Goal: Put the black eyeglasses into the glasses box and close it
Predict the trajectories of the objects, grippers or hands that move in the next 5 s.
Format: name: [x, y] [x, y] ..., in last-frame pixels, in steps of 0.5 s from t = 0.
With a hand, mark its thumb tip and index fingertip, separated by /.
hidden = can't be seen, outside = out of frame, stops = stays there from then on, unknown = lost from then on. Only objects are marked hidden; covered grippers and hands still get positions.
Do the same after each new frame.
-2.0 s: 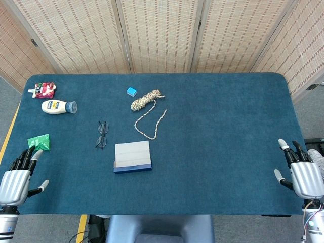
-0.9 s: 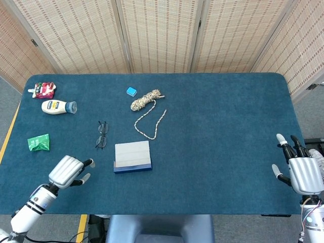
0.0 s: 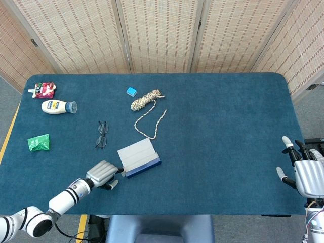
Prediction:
blue glasses box: [139, 157] [144, 158] [144, 158] [144, 158] [143, 158] [135, 154] [132, 151] [132, 151] [134, 152] [139, 155] [140, 155]
left robot hand: [117, 181]/[124, 175] [128, 176]/[136, 168] [150, 173]/[162, 168] [157, 170]/[169, 165] [155, 163]/[166, 157] [144, 143]/[150, 134] [133, 137]/[139, 128] [126, 155]/[136, 146] [135, 168]/[144, 162] [139, 164]/[151, 154] [140, 147]/[151, 136]
right robot hand: [278, 168]/[284, 137] [281, 168]/[288, 138] [279, 169]/[283, 140] [283, 170]/[289, 142] [287, 171]/[293, 142] [287, 172]/[294, 143] [287, 171]/[294, 143] [284, 171]/[291, 142] [286, 172]/[293, 143] [289, 173]/[296, 144] [288, 173]/[295, 144]

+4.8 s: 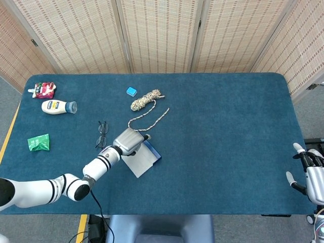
black eyeglasses: [102, 135] [102, 135] [102, 135] [102, 135] [102, 135] [102, 135] [102, 135] [97, 136] [90, 135] [88, 135] [88, 134]
left robot hand: [139, 148]/[149, 138] [141, 146]/[152, 133] [131, 142]/[137, 134] [113, 137]/[118, 123] [98, 137]/[101, 121] [101, 134]/[95, 123] [108, 141]/[107, 127] [100, 148]/[98, 136] [94, 144]/[95, 131] [90, 138]/[91, 126] [89, 138]/[89, 126]

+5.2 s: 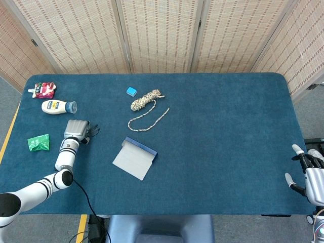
black eyeglasses: [88, 134] [87, 135] [87, 135] [86, 135] [86, 135] [92, 136] [111, 149] [129, 159] [132, 160] stops
left robot hand: [89, 139]/[89, 127] [89, 139]/[90, 128] [89, 139]/[90, 129] [87, 138]/[88, 129] [87, 138]/[88, 129] [91, 139]/[93, 131] [110, 150]/[114, 142] [128, 160]/[135, 151] [133, 161]/[142, 149] [129, 165]/[142, 145] [124, 169]/[136, 149]

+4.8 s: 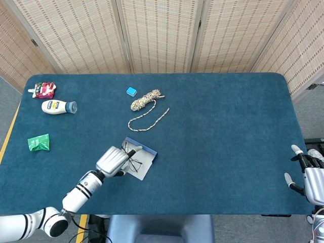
black eyeglasses: [131, 158] [131, 158] [131, 158] [131, 158] [130, 158] [130, 157] [132, 157] [136, 152] [135, 149] stops
left robot hand: [128, 168]/[141, 147] [118, 170]/[129, 151] [119, 175]/[131, 157] [119, 176]/[130, 158] [118, 175]/[129, 156] [110, 175]/[122, 156] [116, 176]/[129, 158] [123, 172]/[135, 154] [119, 167]/[132, 149] [113, 166]/[124, 147] [113, 162]/[124, 144]

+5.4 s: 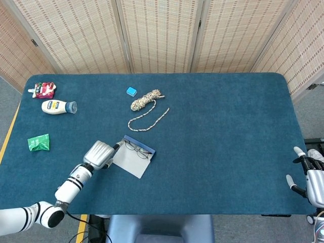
blue glasses box: [134, 156] [134, 156] [134, 156] [134, 156] [134, 156] [134, 156] [135, 154] [137, 150] [137, 148] [137, 146] [130, 148]
black eyeglasses: [137, 150] [137, 150] [137, 150] [137, 150] [137, 150] [137, 149] [138, 148] [139, 146] [139, 146] [139, 144] [131, 146]
left robot hand: [112, 160]/[124, 142] [115, 171]/[126, 153] [120, 174]/[130, 158] [124, 174]/[134, 158] [127, 173]/[136, 157] [128, 172]/[137, 155] [130, 169]/[137, 151] [132, 163]/[137, 145] [134, 159]/[138, 144] [133, 157]/[137, 147] [125, 158]/[128, 149]

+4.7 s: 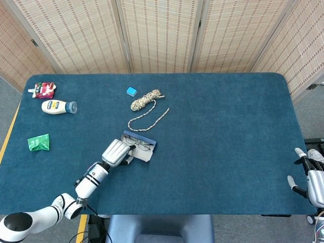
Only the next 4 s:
blue glasses box: [137, 146] [127, 149] [126, 148] [132, 143] [132, 141] stops
black eyeglasses: [138, 143] [129, 147] [128, 148] [133, 142] hidden hidden hidden hidden hidden
left robot hand: [133, 157]/[136, 148] [122, 158]/[125, 149] [124, 154]/[128, 146] [130, 144]/[135, 135] [130, 138]/[139, 125] [128, 140]/[138, 125] [125, 145]/[135, 130] [125, 145]/[133, 132] [119, 145]/[127, 126]

